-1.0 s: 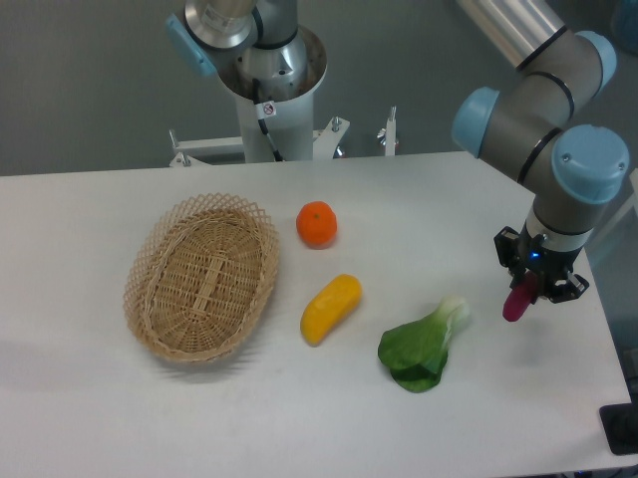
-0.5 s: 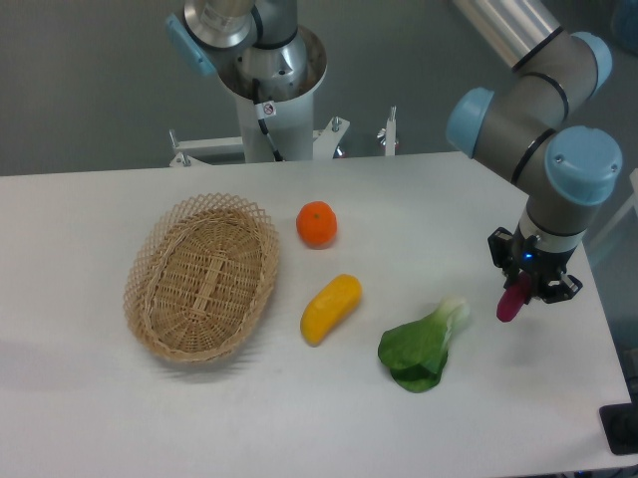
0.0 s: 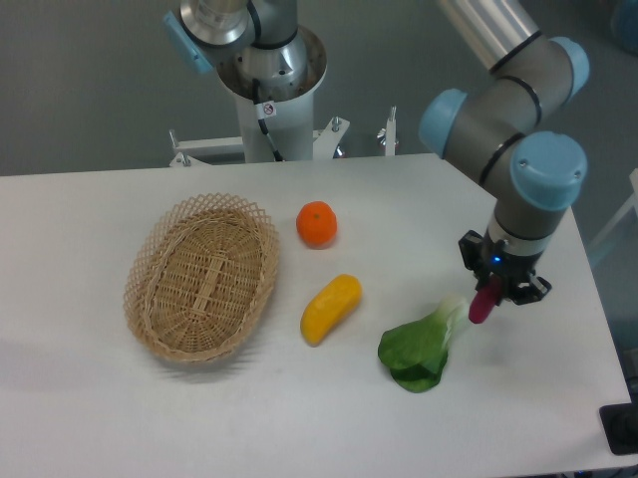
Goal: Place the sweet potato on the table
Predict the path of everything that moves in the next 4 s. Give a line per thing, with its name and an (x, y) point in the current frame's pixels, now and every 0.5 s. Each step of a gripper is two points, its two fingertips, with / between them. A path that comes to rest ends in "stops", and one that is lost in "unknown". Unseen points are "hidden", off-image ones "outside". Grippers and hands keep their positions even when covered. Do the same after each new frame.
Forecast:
purple sweet potato: (488, 295) (437, 264) (396, 244) (381, 233) (378, 226) stops
gripper: (495, 298)/(490, 294) (445, 262)/(442, 260) (401, 240)/(398, 237) (391, 236)/(382, 226) (412, 246)/(379, 211) (455, 265)/(417, 231) (496, 290)/(454, 255) (529, 304)/(482, 266) (557, 321)/(507, 282)

